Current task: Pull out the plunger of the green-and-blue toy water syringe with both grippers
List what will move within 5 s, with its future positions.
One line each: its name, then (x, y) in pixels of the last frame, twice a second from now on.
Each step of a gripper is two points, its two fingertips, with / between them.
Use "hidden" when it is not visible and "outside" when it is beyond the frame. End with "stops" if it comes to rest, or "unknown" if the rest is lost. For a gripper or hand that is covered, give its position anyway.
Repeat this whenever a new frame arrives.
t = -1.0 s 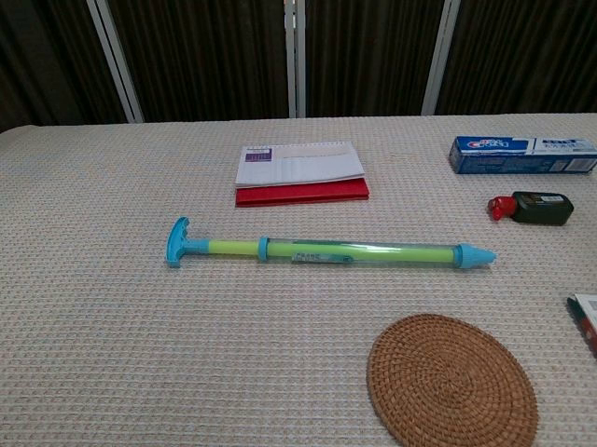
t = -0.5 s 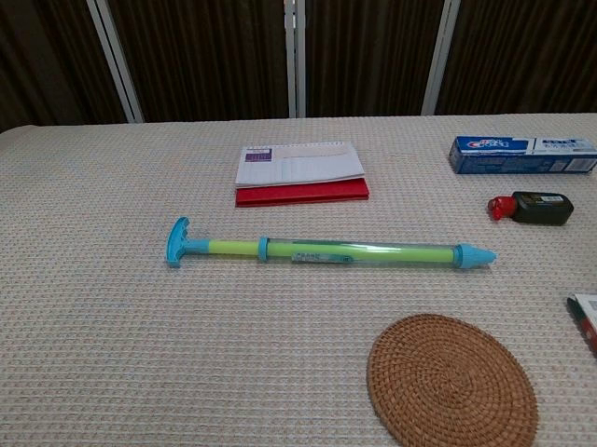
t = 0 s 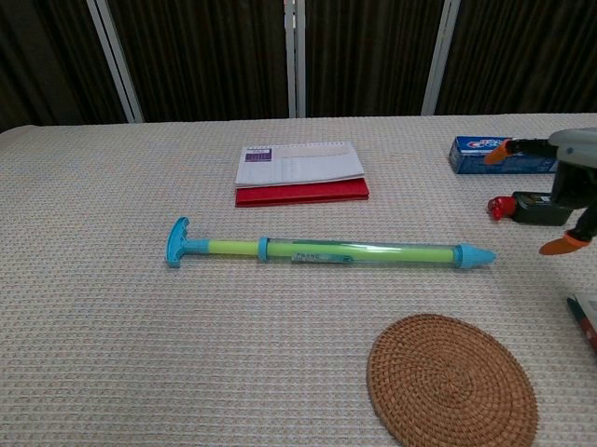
green-and-blue toy water syringe: (330, 251) (330, 251) (331, 252) (333, 251) (339, 247) (344, 248) (341, 249) (339, 248) (340, 244) (341, 239) (348, 223)
left gripper: outside outside outside outside (18, 118)/(0, 207) (146, 184)/(122, 234) (218, 221)/(199, 252) (233, 231)/(218, 255) (225, 236)/(215, 256) (217, 233)/(209, 251) (195, 219)/(191, 237)
right gripper: (485, 162)/(540, 251) (406, 225)/(430, 274) (405, 240)/(418, 274) (412, 245)/(417, 269) (418, 241)/(423, 263) (423, 242)/(427, 262) (420, 242)/(425, 263) (418, 240)/(423, 261) (419, 236)/(423, 256) (426, 231)/(431, 251) (453, 213)/(457, 233)

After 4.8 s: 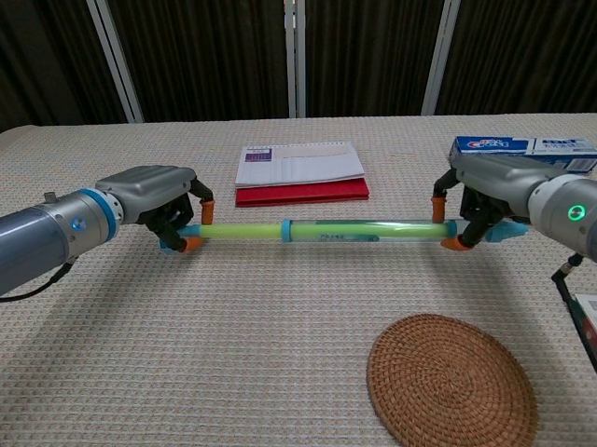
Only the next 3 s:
green-and-blue toy water syringe: (344, 231) (354, 210) (361, 196) (366, 187) (309, 217) (295, 226) (295, 226)
left gripper: (206, 224)/(201, 242) (178, 211)/(175, 228) (152, 206)/(150, 221) (135, 201)/(134, 215) (140, 175)/(118, 234) (79, 120)/(55, 212) (33, 83)/(10, 193)
right gripper: (437, 223)/(441, 243) (477, 199)/(479, 219) (516, 178)/(518, 197) (546, 164)/(548, 183) (545, 125)/(569, 198) outside outside

